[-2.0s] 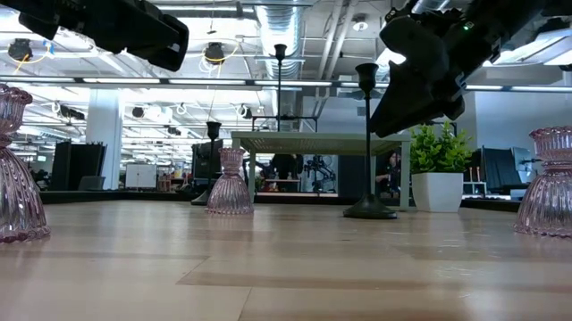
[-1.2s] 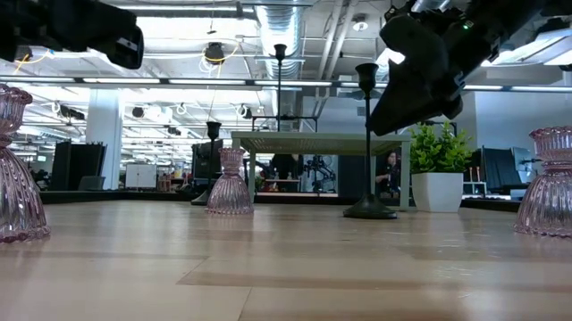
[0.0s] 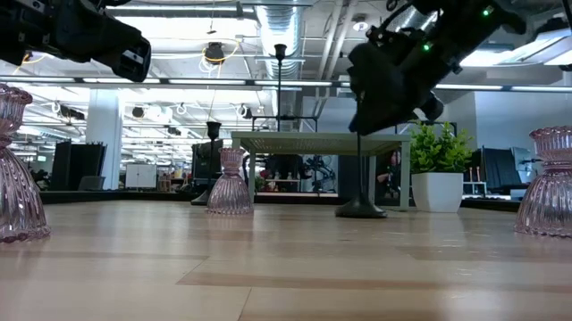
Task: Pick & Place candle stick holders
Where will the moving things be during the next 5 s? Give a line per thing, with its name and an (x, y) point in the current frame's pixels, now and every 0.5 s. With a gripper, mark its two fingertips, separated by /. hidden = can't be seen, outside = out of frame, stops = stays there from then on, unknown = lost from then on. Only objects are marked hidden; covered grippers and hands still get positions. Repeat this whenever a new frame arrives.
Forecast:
tall black candlestick holder: (360, 143) (360, 143) (352, 118) (336, 69) (332, 73) (324, 85) (316, 100) (317, 102) stops
robot's right gripper: (349, 130)/(358, 133) (347, 126)/(349, 127) (340, 101)/(341, 101) (318, 31)/(318, 31) (317, 51)/(317, 51) (322, 62)/(322, 62) (311, 94)/(311, 94) (315, 92)/(315, 92) (316, 93)/(316, 93) (314, 91)/(317, 92) (324, 83)/(332, 88)

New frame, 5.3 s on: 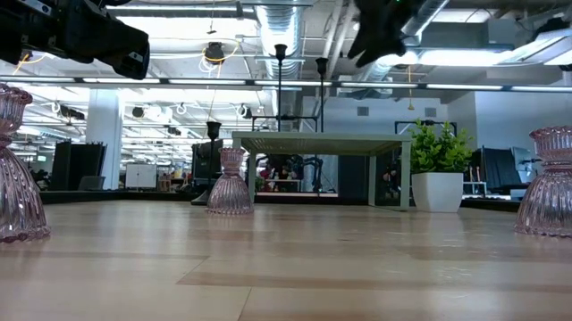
robot's left gripper: (146, 40)/(145, 40) (146, 40)/(145, 40) (150, 43)/(149, 42) (167, 63)/(167, 63) (183, 122)/(183, 122) (188, 137)/(188, 137) (188, 154)/(188, 154) (205, 171)/(205, 171) (202, 177)/(202, 177) (203, 172)/(207, 171) (206, 173)/(214, 173)
robot's right gripper: (349, 57)/(356, 65) (387, 5)/(387, 10) (412, 21)/(412, 21) (389, 86)/(389, 86) (381, 70)/(381, 70) stops

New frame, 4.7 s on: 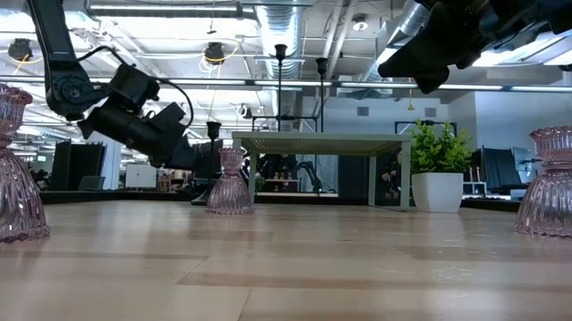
short black candlestick holder: (210, 164) (210, 164) (210, 164) (198, 159) (179, 127) (187, 93) (210, 68) (233, 44) (265, 45) stops
robot's left gripper: (204, 169)/(209, 168) (212, 176)/(220, 176) (214, 183)/(218, 183) (208, 182)/(208, 182) (179, 153)/(180, 153) (187, 93)/(187, 92) (209, 63)/(209, 62) (247, 51)/(247, 50) (278, 51)/(278, 50) stops
robot's right gripper: (380, 72)/(380, 72) (379, 72)/(379, 72) (379, 72)/(379, 72) (379, 72)/(379, 72) (379, 72)/(379, 72) (378, 73)/(378, 73) (363, 45)/(363, 45) (345, 31)/(345, 32) (316, 14)/(317, 29) (267, 18)/(273, 35) (258, 9)/(262, 24)

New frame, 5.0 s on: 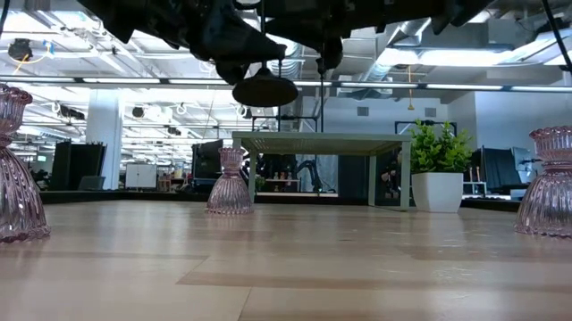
short black candlestick holder: (265, 45) (265, 47) (265, 48) (267, 44) (270, 38) (279, 45) (281, 32) (281, 31) (312, 44) (343, 57) (374, 70)
robot's left gripper: (278, 52)/(277, 51) (277, 55)/(277, 54) (277, 55)/(277, 54) (279, 51)/(278, 50) (282, 43)/(282, 42) (292, 51)/(291, 50) (292, 36)/(292, 35) (291, 27)/(290, 23) (257, 13)/(255, 10) (214, 15)/(213, 15) (191, 12)/(191, 11)
robot's right gripper: (258, 9)/(262, 24) (287, 3)/(285, 19) outside/(268, 26) outside/(264, 18) outside/(263, 8) outside outside outside (283, 9)/(283, 9) (345, 12)/(345, 12) (367, 60)/(367, 60)

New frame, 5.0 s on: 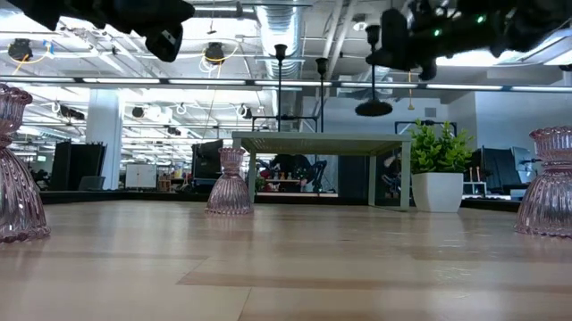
short black candlestick holder: (374, 70) (366, 93) (357, 108) stops
robot's left gripper: (191, 12)/(191, 11) (191, 11)/(191, 11) (192, 10)/(191, 9) (192, 10)/(191, 10) (191, 11)/(191, 11) (191, 11)/(191, 11) (191, 11)/(191, 11) (184, 33)/(183, 32) (168, 106)/(168, 106) (163, 115)/(163, 115) (164, 114)/(164, 114)
robot's right gripper: (367, 60)/(367, 60) (360, 86)/(360, 86) (351, 102)/(351, 102) (355, 105)/(355, 105) (351, 104)/(355, 106) (350, 96)/(360, 102) (367, 55)/(373, 70) (403, 10)/(393, 31) (395, 38)/(392, 45) (407, 53)/(405, 60) (472, 55)/(471, 66)

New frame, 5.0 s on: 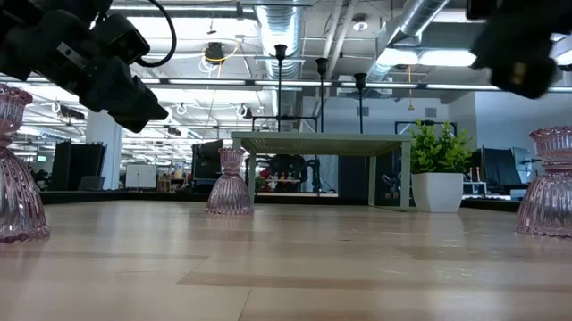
pink glass candle holder: (557, 182) (557, 182) (557, 182) (557, 182) (559, 179) (556, 170) (497, 141) (455, 113) (417, 85) (380, 56) (371, 99)
robot's left gripper: (164, 114)/(164, 114) (165, 113)/(165, 113) (165, 113)/(165, 113) (165, 113)/(165, 113) (165, 113)/(165, 113) (165, 113)/(165, 113) (171, 100)/(171, 99) (219, 86)/(219, 86) (248, 92)/(247, 92) (244, 99)/(243, 99) (239, 106)/(239, 106)
robot's right gripper: (472, 55)/(471, 66) (570, 90)/outside (564, 97)/(564, 97) (553, 123)/(559, 134) (559, 148)/(570, 164) (562, 154)/(563, 156) (500, 109)/(501, 110) (426, 116)/(426, 117) (404, 84)/(405, 85) (390, 44)/(390, 45) (377, 90)/(378, 91)

